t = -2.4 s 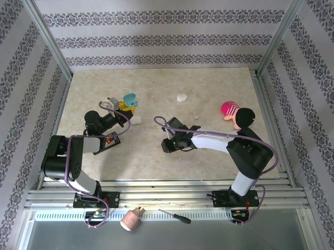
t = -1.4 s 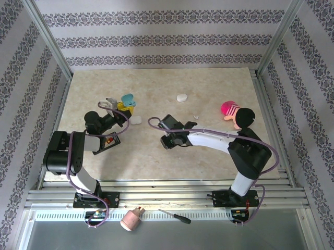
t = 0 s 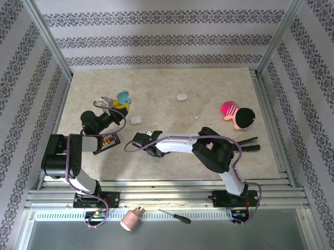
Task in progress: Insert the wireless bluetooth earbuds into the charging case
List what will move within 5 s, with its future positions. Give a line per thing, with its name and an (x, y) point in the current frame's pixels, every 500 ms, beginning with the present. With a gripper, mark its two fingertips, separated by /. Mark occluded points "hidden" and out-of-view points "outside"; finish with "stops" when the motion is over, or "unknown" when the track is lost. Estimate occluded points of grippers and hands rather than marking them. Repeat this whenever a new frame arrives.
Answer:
light blue charging case: (124, 98) (128, 99) (133, 101) (148, 110) (156, 116) stops
robot's left gripper: (123, 101)/(127, 104) (123, 102)/(127, 104) (126, 102)/(130, 105) (148, 113)/(150, 118) (154, 118)/(156, 123) stops
robot's right gripper: (164, 146)/(166, 143) (167, 143)/(168, 141) (168, 131)/(171, 130) (163, 125)/(166, 124) (157, 120)/(159, 119) (153, 118)/(155, 118) (152, 118)/(154, 117) (152, 116)/(154, 116) (154, 116)/(156, 116) stops

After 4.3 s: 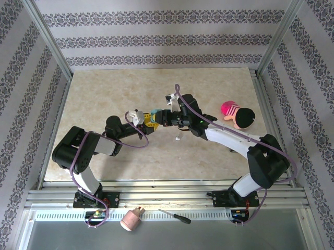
light blue charging case: (157, 116) (157, 115) (157, 115) (156, 114) (155, 114) (154, 113) (154, 113) (154, 112) (153, 110) stops
robot's left gripper: (155, 117)/(158, 123) (155, 117)/(157, 122) (155, 117)/(157, 122) (154, 115)/(157, 121) (154, 114)/(156, 119) (154, 113)/(156, 118) (154, 112)/(157, 117) (154, 111)/(156, 117) (153, 110)/(156, 115) (151, 106)/(154, 111) (146, 105)/(156, 118)
robot's right gripper: (154, 117)/(156, 117) (153, 117)/(155, 117) (153, 117)/(159, 117) (157, 108)/(170, 108) (154, 104)/(167, 105) (156, 108)/(168, 108) (154, 114)/(167, 111) (149, 113)/(158, 113) (151, 108)/(156, 111) (153, 105)/(154, 107) (157, 105)/(158, 107)

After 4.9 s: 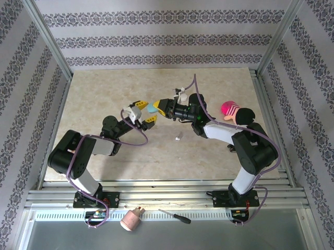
light blue charging case: (152, 108) (156, 106) (160, 105) (164, 103) stops
white charging case: hidden hidden hidden hidden (136, 120) (136, 120) hidden hidden hidden (164, 124) (165, 126)
robot's left gripper: (148, 104)/(156, 115) (141, 106)/(154, 120) (136, 109)/(150, 118) (129, 111)/(145, 115) (123, 113)/(140, 112) (128, 120)/(142, 120) (130, 122)/(140, 122) (140, 121)/(149, 124) (157, 121)/(162, 130) (161, 117)/(166, 126) (162, 118)/(167, 129)
robot's right gripper: (155, 104)/(156, 106) (159, 100)/(161, 101) (160, 101)/(163, 102) (164, 98)/(173, 101) (169, 99)/(181, 99) (170, 106)/(182, 105) (169, 106)/(181, 105) (174, 106)/(184, 108) (175, 112)/(182, 115) (166, 123)/(171, 124) (165, 125)/(167, 125)

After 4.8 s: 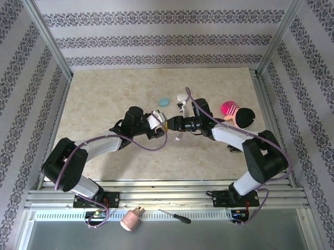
white charging case: (164, 124) (166, 129) (168, 134) (171, 139) (170, 139) (169, 139) (169, 136) (166, 131) (164, 127) stops
robot's left gripper: (162, 118)/(167, 128) (163, 116)/(171, 133) (169, 129)/(171, 137) (170, 137)/(169, 143) (169, 140)/(169, 145) (169, 141)/(169, 145) (169, 141)/(169, 144) (163, 133)/(164, 137) (163, 130)/(164, 133) stops
robot's right gripper: (165, 125)/(169, 125) (170, 123)/(171, 122) (175, 135)/(176, 134) (174, 141)/(174, 140) (172, 142)/(173, 141) (173, 143)/(173, 141) (174, 131)/(179, 124) (186, 118)/(201, 111) (199, 119)/(209, 124) (199, 116)/(203, 120) (195, 115)/(199, 118)

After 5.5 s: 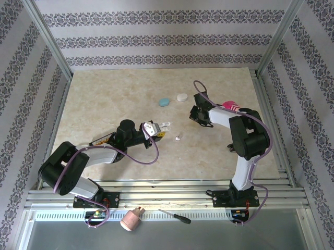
white charging case: (164, 127) (156, 123) (154, 123) (152, 121) (153, 122) stops
robot's left gripper: (163, 129)/(164, 132) (154, 126)/(156, 129) (153, 125)/(155, 128) (151, 124)/(153, 127) (152, 125)/(153, 128) stops
robot's right gripper: (193, 116)/(196, 117) (182, 127)/(185, 126) (178, 131)/(185, 126) (184, 122)/(191, 122) (181, 129)/(186, 130) (181, 129)/(185, 130) (181, 128)/(185, 129) (180, 127)/(185, 128) (181, 128)/(184, 128) (181, 128)/(184, 129) (182, 126)/(185, 126)

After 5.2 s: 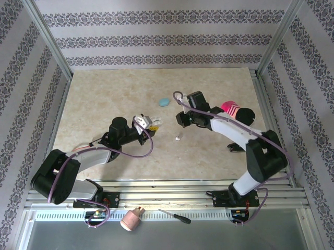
white charging case: (155, 121) (157, 122) (159, 121) (159, 119) (159, 118) (158, 118) (156, 117) (154, 117) (152, 117) (151, 117) (150, 116)
robot's left gripper: (155, 124)/(157, 127) (157, 126)/(159, 128) (159, 124)/(160, 126) (160, 123)/(161, 125) (161, 123)/(161, 125) (160, 122)/(161, 124) (157, 120)/(158, 123) (153, 121)/(155, 124) (152, 122)/(154, 124) (150, 120)/(152, 122) (150, 120)/(151, 122)
robot's right gripper: (178, 118)/(181, 117) (172, 111)/(174, 109) (165, 114)/(167, 112) (164, 116)/(166, 114) (163, 119)/(165, 116) (163, 126)/(168, 115) (181, 116)/(191, 109) (178, 131)/(188, 128) (168, 135)/(176, 133) (173, 140)/(178, 138) (175, 141)/(178, 140)

